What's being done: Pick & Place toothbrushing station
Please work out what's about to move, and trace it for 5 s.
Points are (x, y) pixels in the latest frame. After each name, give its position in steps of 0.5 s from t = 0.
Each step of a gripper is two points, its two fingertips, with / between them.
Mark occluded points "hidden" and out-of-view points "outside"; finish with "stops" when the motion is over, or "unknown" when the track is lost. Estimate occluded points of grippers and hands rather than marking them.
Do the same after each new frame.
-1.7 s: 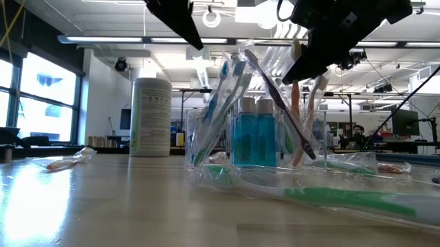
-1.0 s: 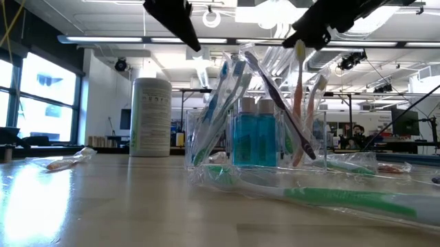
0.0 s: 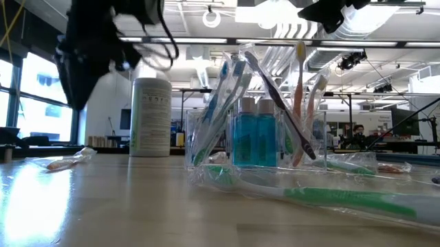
wrapped orange toothbrush: (68, 161) (68, 161) (65, 162) (66, 162) (67, 161) (68, 161) (70, 158) (75, 153) (80, 147) (102, 111) (128, 60)
robot's left gripper: (73, 105)/(79, 108) (69, 147)/(81, 150) (78, 153)/(95, 155) (81, 154)/(97, 155) (59, 134)/(76, 140) (57, 154)/(75, 158) (67, 159)/(85, 161) (87, 161)/(92, 162) (109, 157)/(109, 157) (124, 106)/(124, 106) (146, 47)/(146, 47)
robot's right gripper: outside/(298, 15) outside/(301, 20) (324, 3)/(307, 27) (326, 5)/(309, 29) (327, 7)/(310, 31) (327, 7)/(310, 31) (326, 7)/(309, 31) (327, 7)/(309, 31) (332, 26)/(316, 48) (336, 66)/(323, 84) (330, 83)/(326, 94)

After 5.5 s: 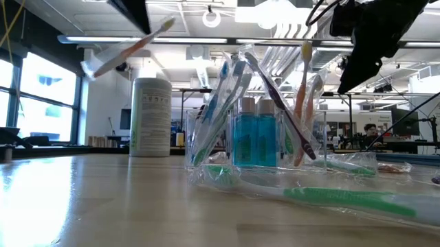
wrapped orange toothbrush: (134, 48) (192, 21) (216, 23) (217, 44) (214, 60) (215, 89) (211, 106) (207, 115) (209, 110) stops
robot's left gripper: (149, 35)/(149, 35) outside (238, 1)/(238, 1) (218, 16)/(218, 16) (213, 33)/(213, 33) (216, 66)/(216, 66) (206, 96)/(206, 96) (204, 99)/(204, 99) (207, 91)/(207, 90) (205, 82)/(204, 75) (193, 51)/(192, 43)
robot's right gripper: (339, 82)/(338, 93) (338, 41)/(334, 55) (351, 24)/(344, 42) (356, 12)/(347, 31) (352, 14)/(345, 32) (353, 16)/(346, 33) (354, 18)/(347, 35) (354, 18)/(346, 35) (354, 18)/(346, 35) (354, 18)/(346, 35) (349, 19)/(344, 34)

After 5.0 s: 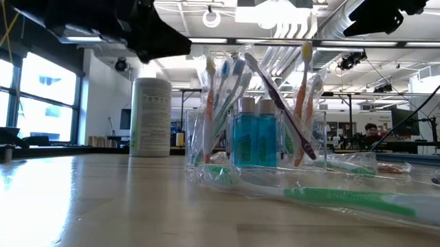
wrapped purple toothbrush: (217, 158) (217, 158) (217, 158) (217, 158) (217, 158) (217, 158) (217, 158) (216, 158) (198, 151) (181, 121) (174, 65)
robot's left gripper: (191, 49)/(191, 43) (177, 57)/(184, 54) (195, 107)/(203, 103) (210, 113)/(217, 108) (212, 128)/(223, 119) (213, 135)/(230, 124) (207, 159)/(226, 154) (182, 174)/(196, 176) (180, 175)/(181, 175) (186, 126)/(186, 126) (166, 55)/(167, 55)
robot's right gripper: (349, 19)/(344, 34) (348, 19)/(343, 33) (349, 21)/(344, 35) (350, 23)/(345, 36) (350, 24)/(345, 37) (351, 26)/(346, 39) (349, 32)/(345, 43) (348, 37)/(343, 46) stops

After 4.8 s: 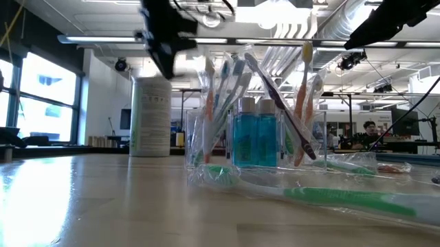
wrapped purple toothbrush: (170, 77) (183, 41) (202, 31) (200, 35) (210, 61) (215, 87) (226, 90) (236, 92) stops
robot's left gripper: (170, 80)/(170, 80) (177, 43)/(177, 43) (218, 20)/(218, 19) (201, 43)/(201, 42) (210, 73)/(210, 72) (208, 104)/(207, 103) (208, 109)/(206, 105) (209, 108)/(204, 97) (211, 89)/(206, 76) (204, 74)/(198, 61) (197, 49)/(190, 32)
robot's right gripper: (349, 39)/(344, 48) (350, 42)/(346, 50) (349, 48)/(345, 54) (345, 51)/(342, 55) (345, 52)/(342, 55) (345, 52)/(342, 55) (345, 52)/(342, 55) (345, 52)/(342, 55) (346, 53)/(343, 56) (420, 67)/(393, 83) outside/(434, 109)

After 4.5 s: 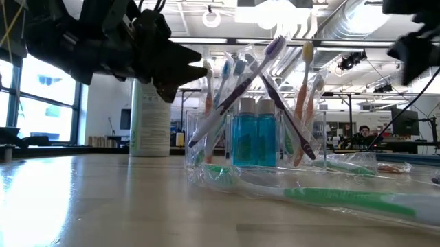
wrapped purple toothbrush: (437, 180) (437, 180) (437, 180) (432, 176) (428, 173) (425, 171) hidden hidden hidden hidden hidden
robot's left gripper: (204, 72)/(198, 59) (197, 50)/(190, 33) (194, 59)/(188, 42) (194, 61)/(187, 44) (196, 56)/(190, 39) (197, 54)/(191, 37) (200, 18)/(190, 1) outside outside outside outside
robot's right gripper: (433, 67)/(403, 85) outside/(435, 111) outside/(436, 140) outside outside outside (402, 90)/(400, 90) outside outside outside outside

